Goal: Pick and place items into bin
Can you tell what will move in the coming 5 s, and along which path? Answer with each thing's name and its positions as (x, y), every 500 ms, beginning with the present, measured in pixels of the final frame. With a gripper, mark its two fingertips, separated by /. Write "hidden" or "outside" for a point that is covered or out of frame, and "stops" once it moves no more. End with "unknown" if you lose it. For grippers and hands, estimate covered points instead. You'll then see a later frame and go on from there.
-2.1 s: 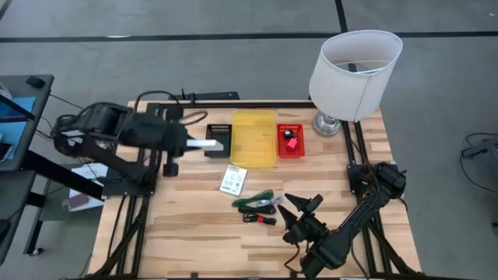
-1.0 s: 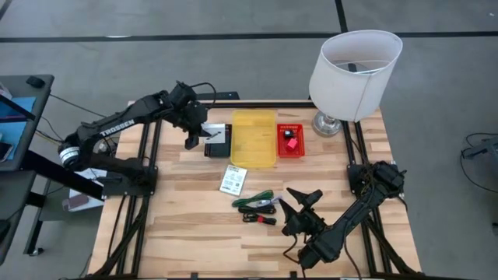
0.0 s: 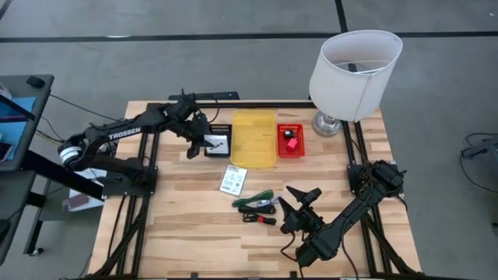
robot's left gripper: (214, 143)/(214, 145) (215, 142)/(215, 145) (216, 144)/(216, 147) (215, 146)/(215, 150) (216, 144)/(216, 148) (216, 137)/(216, 142) (215, 133)/(216, 138) (216, 132)/(216, 137) (215, 127)/(216, 138) (217, 134)/(219, 144) (214, 166)/(213, 175)

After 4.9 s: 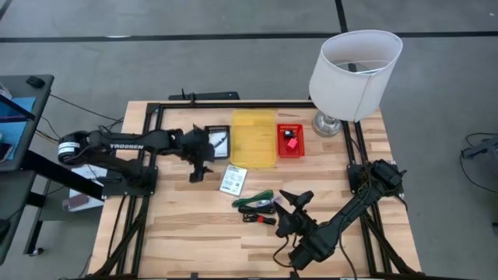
white box with printed text: (233, 180) (233, 180) (233, 180) (233, 180) (233, 180) (235, 178) (236, 178) (234, 184) (230, 188) stops
robot's left gripper: (215, 161)/(214, 170) (214, 182)/(211, 192) (223, 182)/(220, 192) (225, 179)/(222, 189) (225, 182)/(222, 191) (226, 181)/(223, 190) (224, 189)/(224, 190) (222, 198)/(222, 198) stops

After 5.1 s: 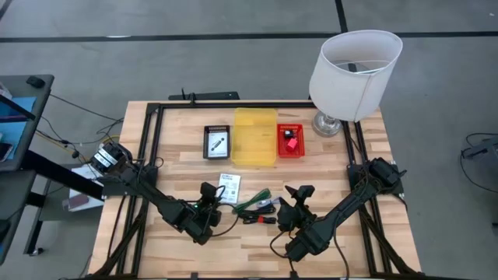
robot's left gripper: (222, 199)/(221, 202) (223, 196)/(221, 205) (222, 192)/(220, 201) (230, 199)/(229, 200) (229, 204)/(229, 204) (223, 199)/(223, 199) (225, 197)/(225, 197) (223, 199)/(223, 201) (219, 195)/(219, 203) (220, 196)/(220, 197) (219, 209)/(219, 209)

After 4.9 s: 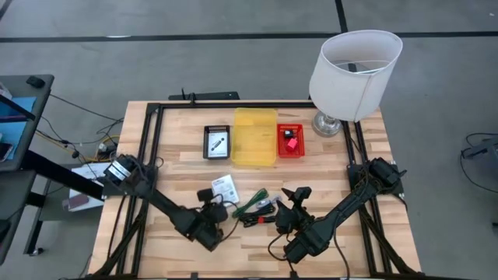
white box with printed text: (226, 191) (221, 180) (219, 147) (217, 141) stops
robot's left gripper: (221, 208)/(221, 208) (218, 194)/(218, 194) (213, 162)/(213, 162) (211, 155)/(211, 155) (209, 155)/(209, 155) (209, 153)/(209, 153) (210, 153)/(210, 153) (211, 151)/(211, 154) (208, 146)/(209, 151) (201, 149)/(203, 154) (200, 164)/(202, 169)
robot's right gripper: (277, 200)/(282, 189) (277, 200)/(282, 189) (277, 199)/(282, 188) (276, 198)/(282, 187) (275, 196)/(281, 185) (275, 195)/(281, 184) (275, 195)/(280, 184) (275, 195)/(280, 184) (275, 196)/(281, 185) (273, 220)/(271, 207) (265, 225)/(262, 212)

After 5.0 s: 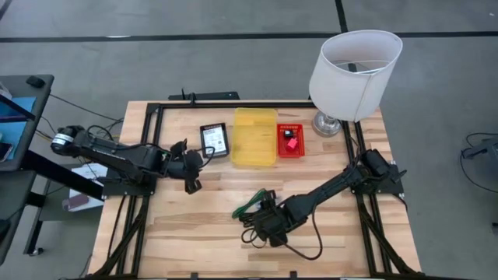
robot's right gripper: (265, 225)/(262, 212) (264, 229)/(260, 216) (266, 230)/(265, 217) (266, 231)/(265, 222) (264, 223)/(264, 223) (266, 229)/(266, 229) (265, 230)/(265, 230) (270, 228)/(270, 217) (271, 226)/(271, 216) (272, 221)/(272, 219) (274, 223)/(274, 222)

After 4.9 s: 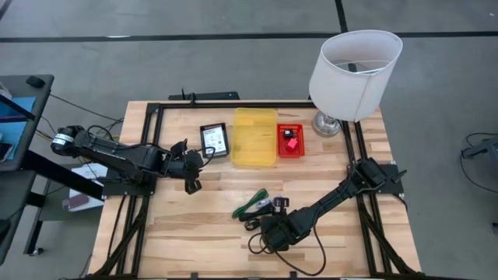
black cable with red strap: (260, 222) (262, 229) (254, 190) hidden hidden (259, 131) stops
robot's right gripper: (274, 222)/(274, 221) (275, 223)/(275, 223) (267, 184)/(267, 183) (266, 133)/(266, 132) (266, 136)/(266, 129) (260, 189)/(259, 178) (246, 214)/(244, 202) (248, 218)/(247, 207) (251, 222)/(249, 211) (253, 223)/(252, 218) (256, 214)/(255, 211)

